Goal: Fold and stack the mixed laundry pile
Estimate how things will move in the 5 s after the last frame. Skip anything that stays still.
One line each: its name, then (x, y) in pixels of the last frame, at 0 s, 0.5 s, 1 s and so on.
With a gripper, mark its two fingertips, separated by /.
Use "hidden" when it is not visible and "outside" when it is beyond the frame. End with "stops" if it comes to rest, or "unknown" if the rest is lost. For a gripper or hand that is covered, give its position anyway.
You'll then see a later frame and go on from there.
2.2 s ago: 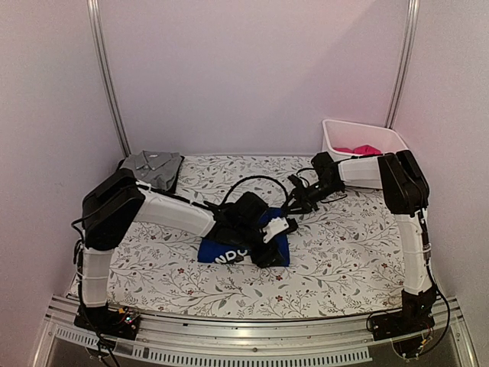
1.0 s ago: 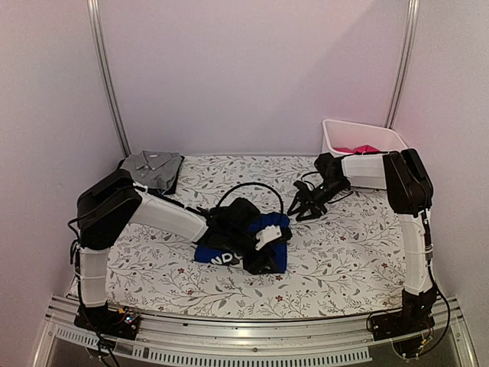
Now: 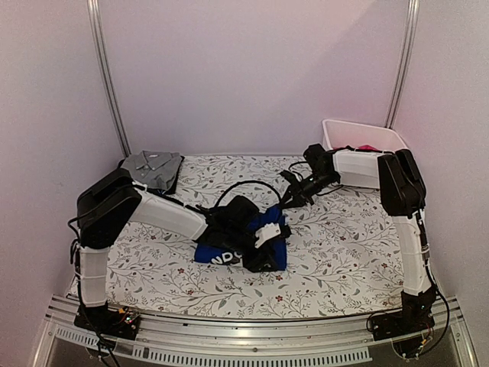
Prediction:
blue printed T-shirt: (241, 239) (242, 237) (242, 236) (242, 236) (242, 236) (245, 235) (252, 230) (252, 230) (250, 226) (234, 197) (210, 180)
robot's left gripper: (274, 255)/(277, 269) (260, 221)/(272, 236) (179, 201)/(198, 195) (153, 216)/(169, 200) (153, 223)/(168, 206) (154, 229)/(169, 211) (177, 235)/(189, 214) (208, 231)/(219, 210) (226, 230)/(227, 227) (220, 200)/(220, 200) (193, 169)/(194, 169)
robot's right gripper: (280, 207)/(280, 207) (281, 199)/(291, 201) (248, 178)/(260, 176) (194, 245)/(201, 238) (201, 264)/(207, 256) (205, 256)/(205, 255) (209, 228)/(209, 227) (206, 231)/(207, 230) (209, 237)/(211, 234) (222, 231)/(237, 213) (240, 216)/(258, 202)

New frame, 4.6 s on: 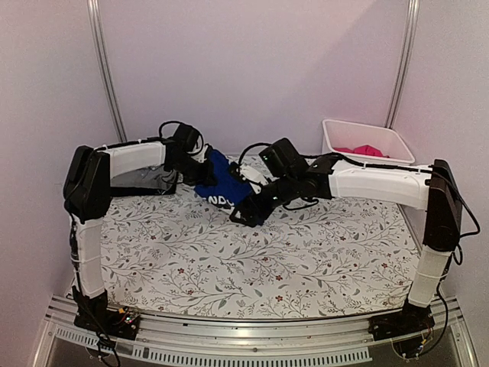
blue printed T-shirt: (229, 189) (203, 177) (191, 166) (179, 153) (169, 147) (160, 160) (154, 166) stops
robot's left gripper: (214, 184)/(214, 183) (185, 169)/(186, 169) (175, 156)/(176, 156) (169, 140)/(169, 140) (159, 134)/(159, 134) (142, 153)/(143, 153) (125, 168)/(134, 166) (111, 163)/(130, 156) (113, 172)/(128, 162) (118, 186)/(127, 178) (118, 173)/(118, 173)
robot's right gripper: (231, 220)/(247, 204) (240, 215)/(258, 201) (241, 212)/(258, 198) (240, 213)/(258, 199) (240, 213)/(258, 199) (242, 216)/(259, 202) (242, 219)/(260, 205) (242, 222)/(260, 208) stops

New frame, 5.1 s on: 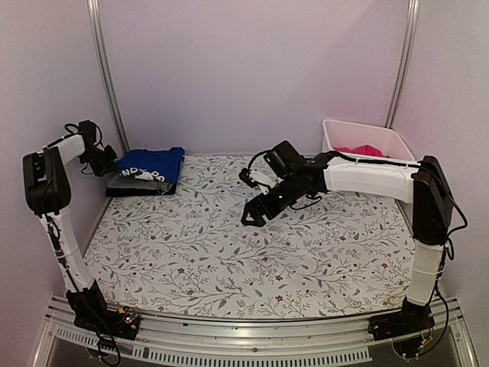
pink trousers: (362, 159) (362, 159) (362, 159) (362, 159) (362, 159) (362, 159) (362, 159) (361, 153) (357, 131) (353, 109) (341, 106)
robot's left gripper: (116, 169)/(116, 169) (109, 186)/(117, 180) (101, 157)/(123, 145) (134, 108)/(154, 97) (177, 141)/(198, 136) (174, 140)/(197, 135) (173, 141)/(196, 137) (172, 146)/(195, 142) (171, 147)/(194, 142) (169, 140)/(192, 134) (167, 135)/(190, 129)
robot's right gripper: (243, 223)/(261, 210) (245, 222)/(264, 209) (260, 190)/(281, 180) (312, 123)/(335, 124) (382, 104)/(403, 115) (362, 151)/(382, 157) (363, 166)/(384, 170) (369, 166)/(373, 167) (370, 131)/(371, 131) (366, 78)/(367, 79) (340, 5)/(340, 6)

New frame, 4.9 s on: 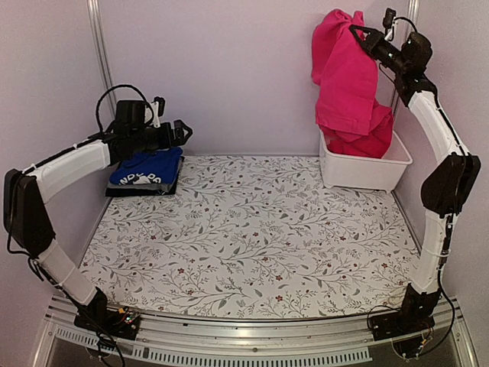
pink trousers: (350, 93) (317, 143) (285, 193) (258, 233) (258, 233) (258, 233) (259, 232) (260, 224) (255, 220) stops
robot's left gripper: (168, 138)/(191, 132) (164, 134)/(188, 128) (147, 147)/(170, 140) (175, 164)/(197, 163) (178, 162)/(200, 161) (177, 161)/(200, 161) (177, 164)/(200, 163) (177, 165)/(200, 165) (176, 202)/(199, 203) (178, 230)/(202, 237) (175, 221)/(175, 221)
robot's right gripper: (349, 27)/(350, 28) outside (240, 96)/(248, 105) (321, 139)/(342, 145) (341, 127)/(360, 140) (334, 136)/(343, 149) (332, 139)/(332, 139) (330, 104)/(330, 104) (275, 91)/(275, 91) (282, 95)/(282, 95) (302, 118)/(302, 118)

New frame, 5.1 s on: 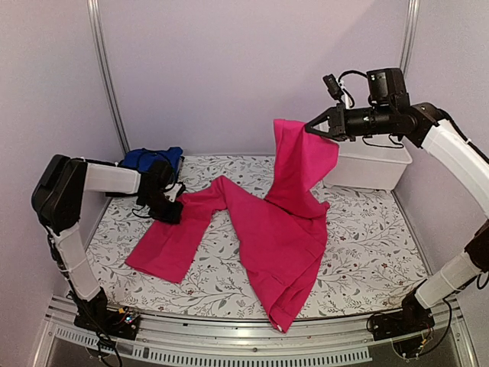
pink trousers: (255, 224) (268, 234) (235, 232) (216, 238) (247, 250) (247, 259) (247, 267) (250, 266) (241, 262) (232, 258) (232, 258)
robot's left gripper: (179, 222)/(179, 222) (216, 155)/(216, 155) (169, 125)/(169, 125) (205, 103)/(205, 103) (281, 148)/(294, 150) (193, 236)/(214, 247) (207, 270)/(225, 286) (220, 267)/(225, 273) (197, 225)/(197, 225) (153, 223)/(153, 222) (155, 221)/(155, 220)
robot's right gripper: (306, 128)/(306, 128) (322, 227)/(323, 227) (266, 256)/(266, 256) (284, 232)/(284, 232) (320, 254)/(320, 254) (318, 236)/(332, 237) (282, 244)/(301, 236) (296, 258)/(300, 257) (335, 221)/(335, 221) (290, 234)/(305, 229) (244, 275)/(260, 252)

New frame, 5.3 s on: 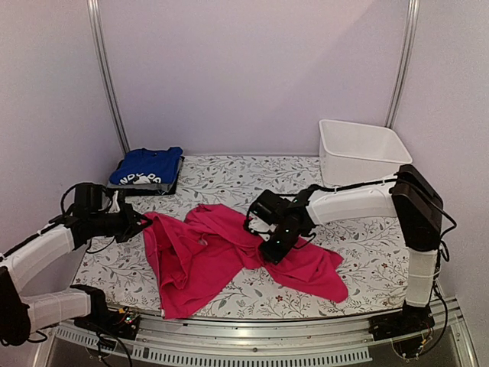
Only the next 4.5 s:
pink trousers: (233, 258) (246, 260) (247, 256) (247, 256) (247, 256) (247, 256) (246, 253) (243, 247) (249, 239) (253, 238)
robot's left gripper: (150, 222)/(150, 221) (144, 222)/(145, 222) (129, 212)/(141, 199) (150, 226)/(168, 215) (159, 239)/(180, 232) (158, 253)/(178, 240) (171, 191)/(172, 191) (153, 217)/(154, 217) (146, 218)/(147, 217) (143, 215)/(144, 215)
robot's right gripper: (271, 259)/(271, 258) (326, 235)/(327, 235) (335, 206)/(349, 212) (323, 151)/(335, 159) (298, 136)/(311, 145) (318, 128)/(330, 139) (326, 172)/(339, 180) (332, 214)/(348, 217) (342, 224)/(343, 224) (363, 180)/(363, 181)

